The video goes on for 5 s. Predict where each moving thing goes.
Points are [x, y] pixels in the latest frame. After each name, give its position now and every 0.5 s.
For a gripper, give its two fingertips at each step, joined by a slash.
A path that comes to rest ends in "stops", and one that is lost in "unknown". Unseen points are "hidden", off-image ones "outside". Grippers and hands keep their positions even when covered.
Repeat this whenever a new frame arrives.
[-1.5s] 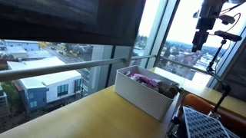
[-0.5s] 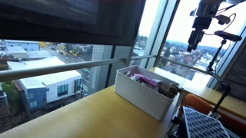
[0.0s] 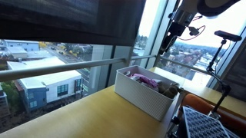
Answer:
purple checkered garment: [146, 84] [147, 85] [147, 86] [148, 87] [150, 84] [151, 76] [142, 62] [124, 56] [107, 61] [127, 65] [130, 86]
cream knit cloth: [136, 82] [136, 83] [136, 83] [136, 83] [137, 80] [136, 68] [124, 44] [96, 15] [76, 11] [94, 50] [100, 77]
pink cloth: [145, 79] [144, 80] [143, 81] [142, 81] [146, 78] [151, 73] hidden hidden hidden hidden [143, 54]
gripper: [165, 52]/[161, 54] [149, 75]/[145, 79] [144, 86]/[140, 92] [141, 90]/[139, 94] [144, 84]/[143, 85] [151, 63]/[151, 64] [146, 34]/[145, 34] outside outside [126, 23]/[126, 23] [127, 54]/[126, 54]

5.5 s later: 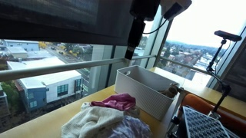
brown plush animal: [168, 94] [168, 94] [168, 94] [168, 94] [168, 94] [169, 94] [171, 95] [172, 95] [170, 84] [158, 63] [138, 63]
gripper: [129, 56]/[128, 59] [142, 50]/[139, 52] [158, 65]/[154, 69] [169, 76]/[165, 81] [173, 82]/[169, 87] [175, 84]/[171, 90] [175, 90]/[173, 93] [174, 92]/[174, 93] [171, 81]/[171, 81] [162, 56]/[162, 56] [143, 53]/[143, 54]

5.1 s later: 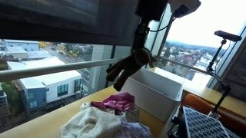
brown plush animal: [131, 66] [103, 95] [101, 106] [110, 110] stops
gripper: [135, 58]/[135, 59] [106, 88]/[105, 89] [107, 99]/[106, 101] [128, 92]/[127, 98] [146, 58]/[143, 64] [152, 62]/[149, 66] [148, 75]/[144, 79] [148, 81]/[144, 84] [146, 90]/[143, 94] [147, 95]/[144, 101] [149, 98]/[148, 100]

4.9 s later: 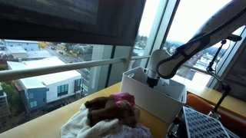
peach printed shirt: hidden [152, 96] [151, 80] [145, 60] [136, 48] [122, 75] [127, 84] [128, 100] [128, 112] stops
dark navy garment: hidden hidden [142, 74] [138, 51] [126, 35] [110, 53] [114, 71] [113, 89] [109, 102] stops
gripper: [149, 97]/[148, 101] [149, 93]/[149, 93] [147, 68]/[147, 68] [145, 40]/[145, 40] outside [130, 6]/[130, 6] [127, 42]/[127, 42] [133, 58]/[133, 61] [143, 38]/[140, 42] [164, 51]/[162, 55] [169, 74]/[168, 79]

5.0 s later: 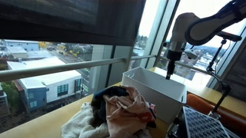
small grey sock: hidden hidden hidden hidden hidden hidden [159, 91] [152, 66] [142, 74] [132, 81] [126, 86]
gripper: [169, 74]/[168, 79] [165, 84]/[164, 91] [164, 93]/[163, 98] [160, 97]/[160, 102] [159, 102]/[159, 106] [159, 103]/[159, 104] [160, 90]/[160, 90] [154, 57]/[154, 57] [139, 47]/[139, 48] [130, 67]/[130, 67] [131, 66]/[130, 71]

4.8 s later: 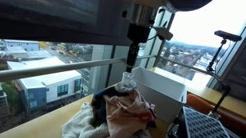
peach printed shirt: [128, 113] [128, 113] [128, 113] [129, 117] [129, 120] [128, 112] [130, 83] [134, 54] [154, 27] [165, 15] [164, 29]
dark navy garment: [109, 102] [109, 102] [109, 102] [112, 104] [113, 105] [114, 103] [121, 94] [128, 79] [150, 53] [162, 41] [161, 54]
small grey sock: [126, 86] [126, 86] [126, 85] [127, 93] [128, 99] [129, 91] [134, 58] [140, 27] hidden hidden [172, 16]
gripper: [130, 69]/[129, 72] [134, 61]/[132, 68] [135, 66]/[133, 75] [132, 86]/[131, 98] [132, 113]/[131, 127] [129, 109]/[128, 116] [132, 78]/[132, 79] [143, 37]/[143, 37] [163, 11]/[163, 11] outside [175, 14]/[174, 14]

